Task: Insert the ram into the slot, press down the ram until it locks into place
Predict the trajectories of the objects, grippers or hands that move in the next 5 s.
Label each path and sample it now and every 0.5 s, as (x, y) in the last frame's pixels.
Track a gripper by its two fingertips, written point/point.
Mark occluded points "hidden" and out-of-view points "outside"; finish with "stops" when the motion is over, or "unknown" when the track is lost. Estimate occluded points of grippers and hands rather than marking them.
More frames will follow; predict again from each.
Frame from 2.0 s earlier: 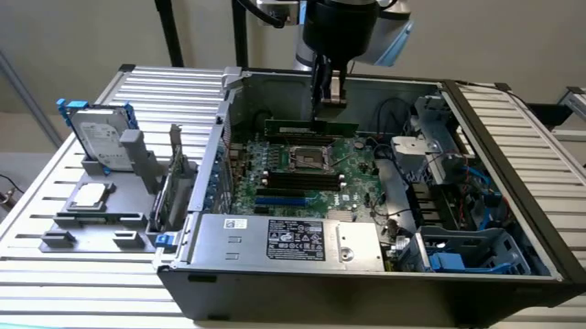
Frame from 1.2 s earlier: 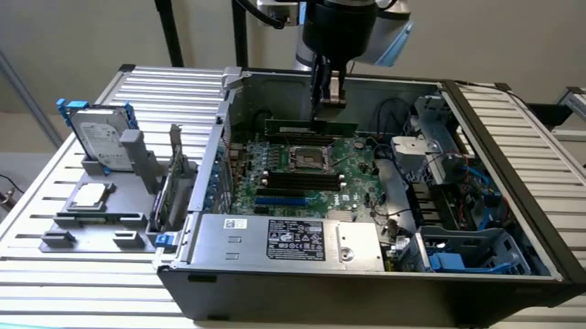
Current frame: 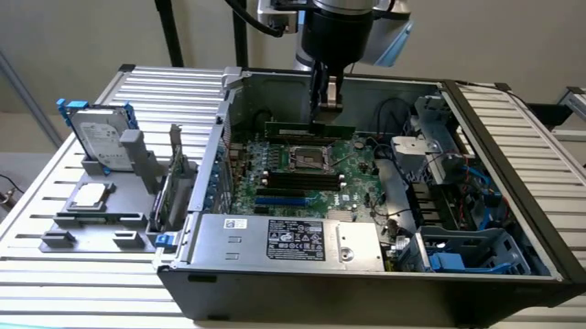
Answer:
green RAM stick: (309, 131) (309, 133) (309, 135) (309, 135) (309, 135) (309, 135) (309, 139) (309, 143) (309, 148) (308, 153) (307, 155)
gripper: (315, 129)/(315, 130) (314, 131)/(314, 133) (314, 133)/(314, 135) (314, 133)/(314, 135) (314, 133)/(314, 135) (314, 134)/(314, 135) (313, 138)/(313, 140) (313, 143)/(313, 144) (312, 147)/(312, 148) (311, 151)/(311, 153) (311, 155)/(311, 156)

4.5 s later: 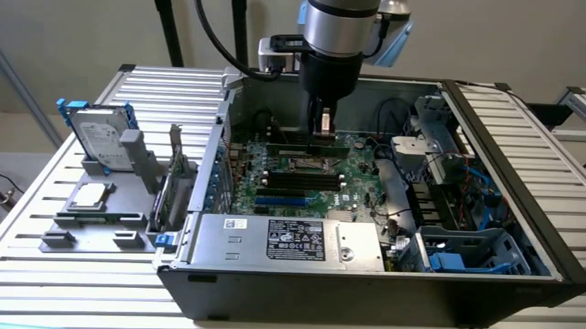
green RAM stick: (308, 153) (307, 155) (307, 155) (307, 155) (307, 156) (307, 159) (307, 162) (306, 166) (305, 168) stops
gripper: (311, 151)/(311, 153) (311, 155)/(311, 156) (311, 155)/(311, 156) (311, 155)/(311, 157) (310, 155)/(311, 156) (310, 157)/(310, 158) (310, 161)/(310, 162) (310, 165)/(310, 166) stops

